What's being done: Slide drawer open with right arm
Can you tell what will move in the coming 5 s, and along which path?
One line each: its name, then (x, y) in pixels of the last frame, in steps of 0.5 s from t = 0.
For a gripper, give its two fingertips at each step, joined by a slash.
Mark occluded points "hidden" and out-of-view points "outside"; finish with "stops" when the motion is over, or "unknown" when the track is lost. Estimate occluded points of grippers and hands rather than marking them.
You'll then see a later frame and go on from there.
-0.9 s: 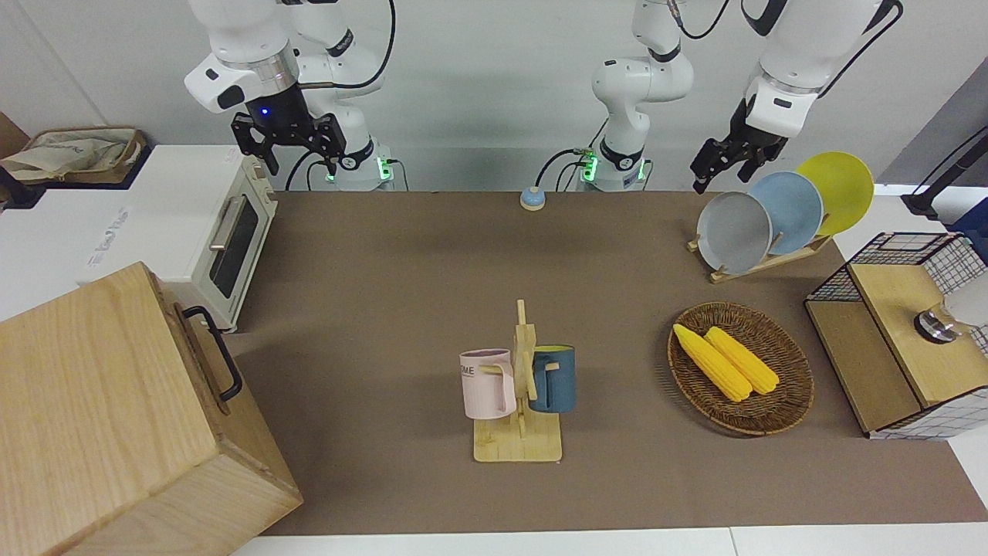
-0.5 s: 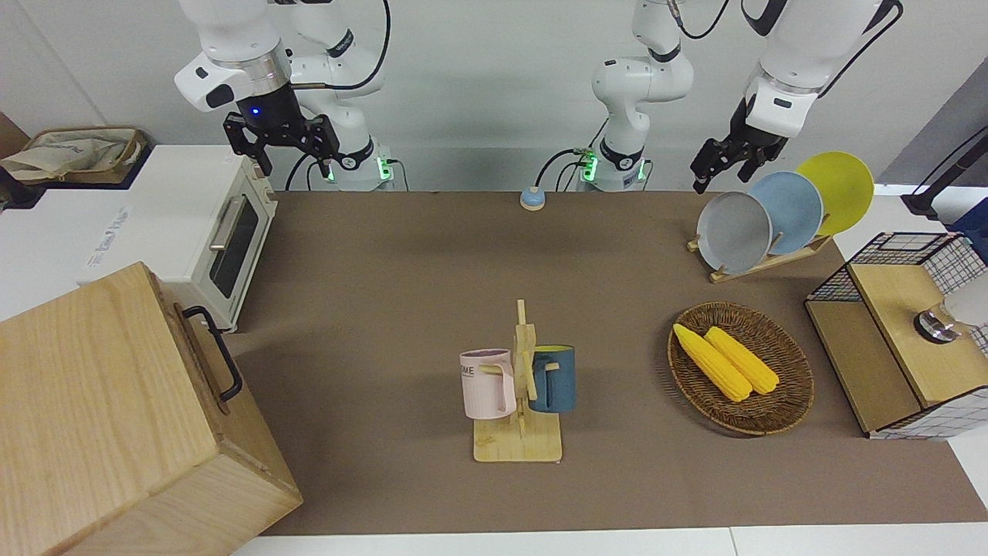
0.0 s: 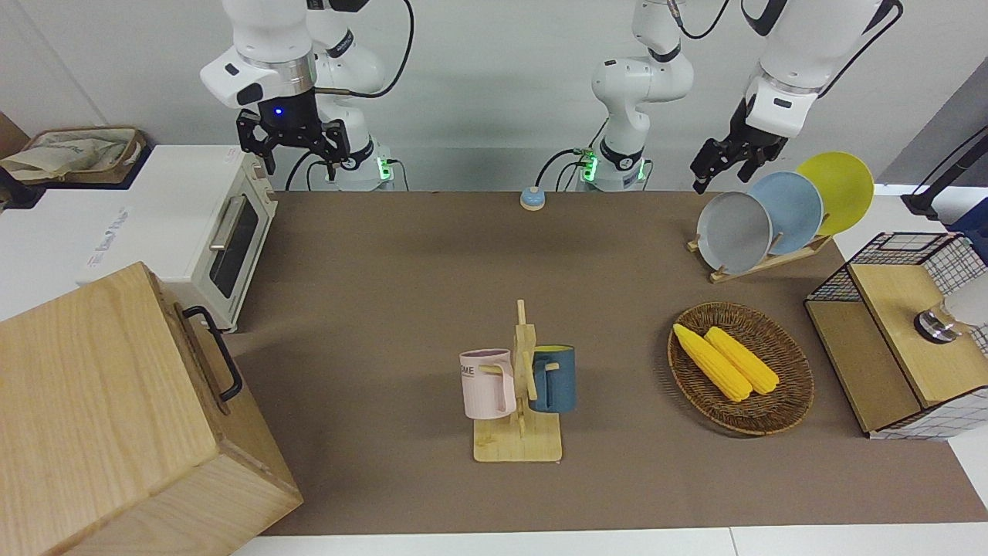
wooden drawer with black handle: (114, 417) (114, 417) (114, 417) (114, 417) (114, 417) (114, 417) (114, 417) (114, 417) (114, 417) (127, 411) (163, 391)
robot's right gripper: (276, 172)/(331, 177) (275, 183)/(331, 199) (273, 203)/(318, 227) (272, 234)/(301, 260) (253, 255)/(278, 284) (220, 286)/(246, 314) (196, 311)/(223, 336) (196, 330)/(213, 345) (205, 345)/(211, 350) (211, 344)/(218, 349) (258, 320)/(263, 325)

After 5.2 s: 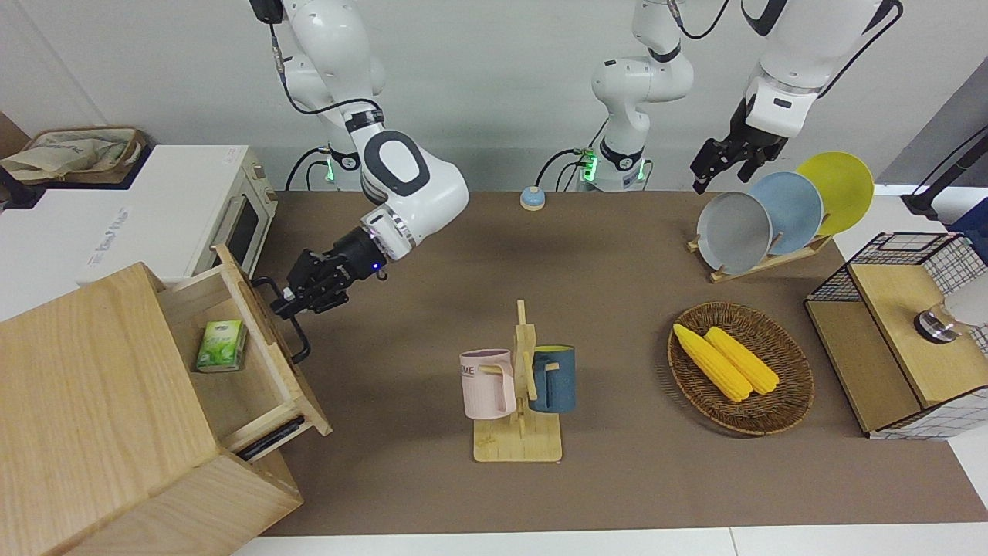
wooden drawer with black handle: (181, 381) (236, 353) (266, 336) (276, 331) stops
small green packet: (221, 346) (276, 318) (307, 301) (318, 295) stops
robot's right gripper: (277, 310)/(282, 315) (329, 284)/(334, 289) (362, 265)/(367, 270) (365, 263)/(370, 268) (371, 258)/(375, 263) (371, 251)/(382, 263) (383, 223)/(405, 252) (366, 204)/(401, 227) (328, 189)/(381, 201) (298, 168)/(354, 174) (287, 174)/(339, 177)

